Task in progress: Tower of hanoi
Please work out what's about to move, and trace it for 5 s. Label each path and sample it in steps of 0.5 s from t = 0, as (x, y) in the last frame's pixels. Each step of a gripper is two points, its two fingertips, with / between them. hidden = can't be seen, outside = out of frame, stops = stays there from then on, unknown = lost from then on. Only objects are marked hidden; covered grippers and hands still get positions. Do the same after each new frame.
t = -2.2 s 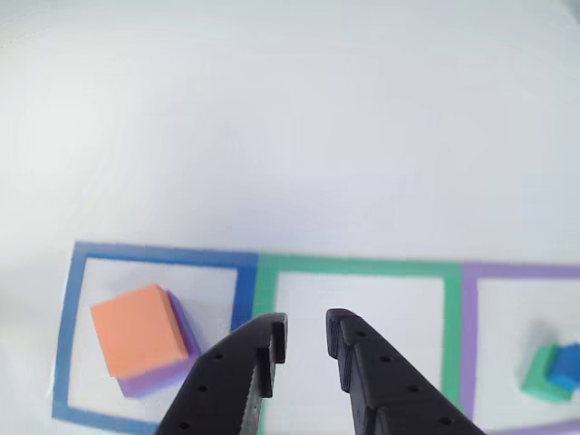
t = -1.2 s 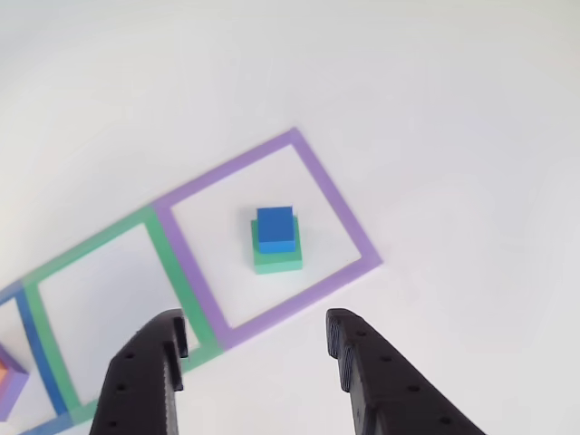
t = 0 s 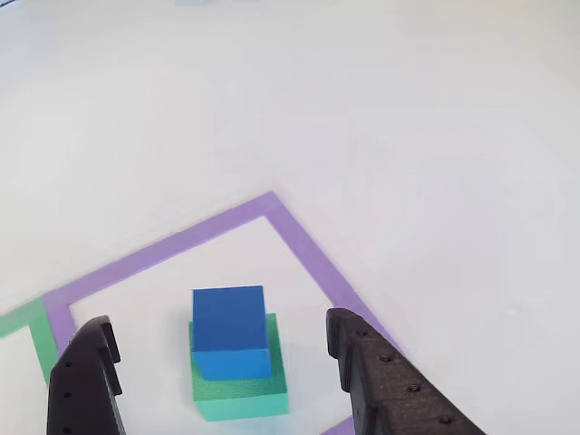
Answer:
small blue cube: (231, 334) (232, 344) (246, 337) (265, 327) (283, 324) stops
green cube: (239, 367) (239, 380) (251, 375) (270, 367) (314, 386) (376, 334) (436, 192) (496, 214) (563, 349) hidden hidden
black robot gripper: (104, 318)/(333, 312) (104, 318)/(333, 312) (146, 315)/(333, 312) (199, 312)/(333, 312) (231, 312)/(334, 312) stops

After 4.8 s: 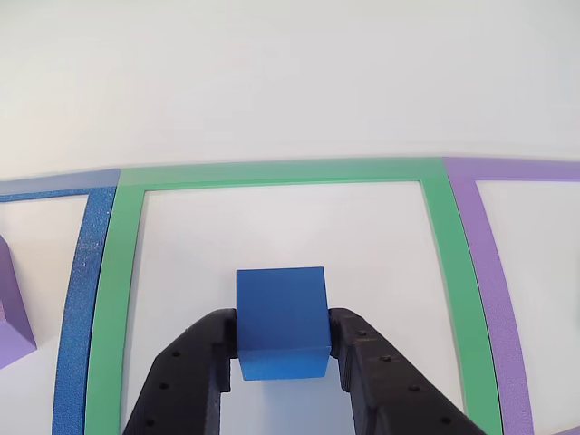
small blue cube: (283, 324) (283, 323) (259, 345) (201, 304) (143, 263) (85, 222) hidden hidden hidden hidden hidden
green cube: hidden hidden hidden hidden hidden (275, 129) (225, 193) (211, 233) (222, 256) (232, 280) (242, 300)
black robot gripper: (231, 312)/(334, 312) (231, 312)/(334, 312) (146, 314)/(333, 312) (165, 313)/(333, 312) (184, 312)/(333, 312) (203, 312)/(333, 312) (98, 323)/(333, 312) (53, 328)/(333, 312) (48, 330)/(333, 312) (42, 331)/(333, 312) (76, 326)/(333, 312)

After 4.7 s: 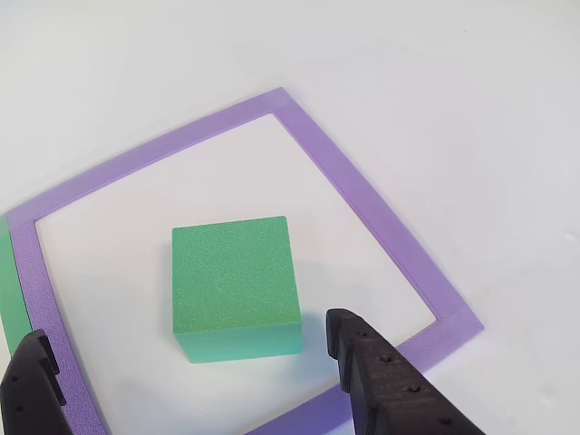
small blue cube: hidden hidden hidden hidden (108, 341) (241, 178) (358, 203) (469, 401) (528, 430) hidden hidden
green cube: (237, 289) (245, 308) (254, 326) (264, 326) stops
black robot gripper: (40, 332)/(333, 312) (100, 323)/(333, 312) (161, 314)/(333, 312) (189, 312)/(335, 312) stops

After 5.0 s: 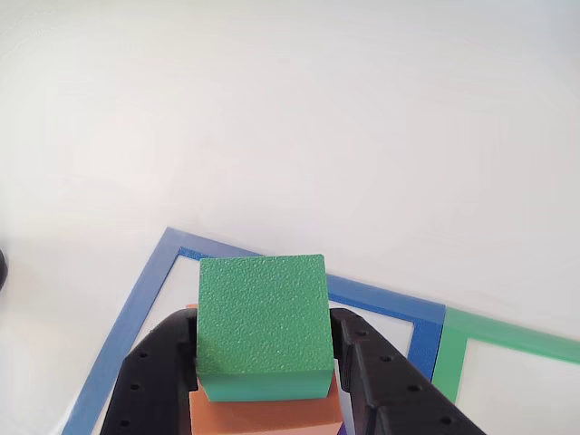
small blue cube: hidden hidden hidden (320, 325) (266, 333) (239, 337) (213, 342) (221, 348) (253, 356) (285, 363) (285, 362)
green cube: (265, 328) (214, 309) (164, 290) (99, 279) (14, 279) hidden hidden hidden hidden hidden hidden
black robot gripper: (193, 312)/(335, 312) (229, 313)/(334, 312) (264, 315)/(333, 312) (260, 314)/(333, 312) (196, 312)/(333, 312) (141, 317)/(333, 312) (87, 323)/(333, 312) (102, 322)/(333, 312) (164, 317)/(333, 312) (226, 312)/(333, 312) (230, 312)/(334, 312)

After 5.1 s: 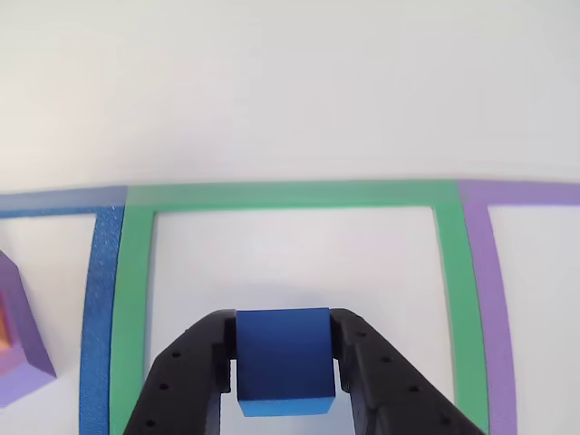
small blue cube: (285, 362) (285, 362) (285, 362) (285, 362) (285, 362) (285, 362) (274, 368) (251, 307) (228, 246) (209, 197) hidden
green cube: hidden (116, 224) (211, 288) (239, 372) (264, 388) (276, 385) (275, 404) (255, 337) (236, 270) (206, 233) (138, 315)
black robot gripper: (231, 312)/(334, 312) (231, 312)/(334, 312) (231, 312)/(334, 312) (231, 312)/(334, 312) (231, 312)/(334, 312) (231, 312)/(334, 312) (188, 312)/(333, 312) (224, 313)/(333, 312) (259, 314)/(333, 312) (287, 315)/(333, 312) (288, 315)/(333, 312)

